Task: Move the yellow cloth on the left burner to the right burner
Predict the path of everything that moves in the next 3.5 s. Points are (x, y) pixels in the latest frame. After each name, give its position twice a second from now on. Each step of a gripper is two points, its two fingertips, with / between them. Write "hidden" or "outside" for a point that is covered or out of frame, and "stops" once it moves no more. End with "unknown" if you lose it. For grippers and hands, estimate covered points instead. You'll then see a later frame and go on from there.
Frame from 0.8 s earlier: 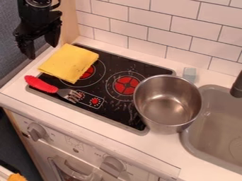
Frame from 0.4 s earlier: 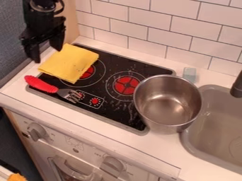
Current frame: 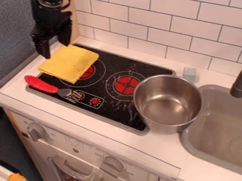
yellow cloth: (69, 63) (69, 63) (75, 64) (92, 68) (109, 72) (123, 76) (130, 76) (136, 76)
black robot gripper: (48, 58)/(67, 46) (57, 65)/(74, 53) (69, 70)/(86, 59) (86, 74)/(103, 63) (103, 78)/(120, 67) (117, 81)/(135, 70) (122, 75)/(140, 65) (126, 70)/(146, 60)

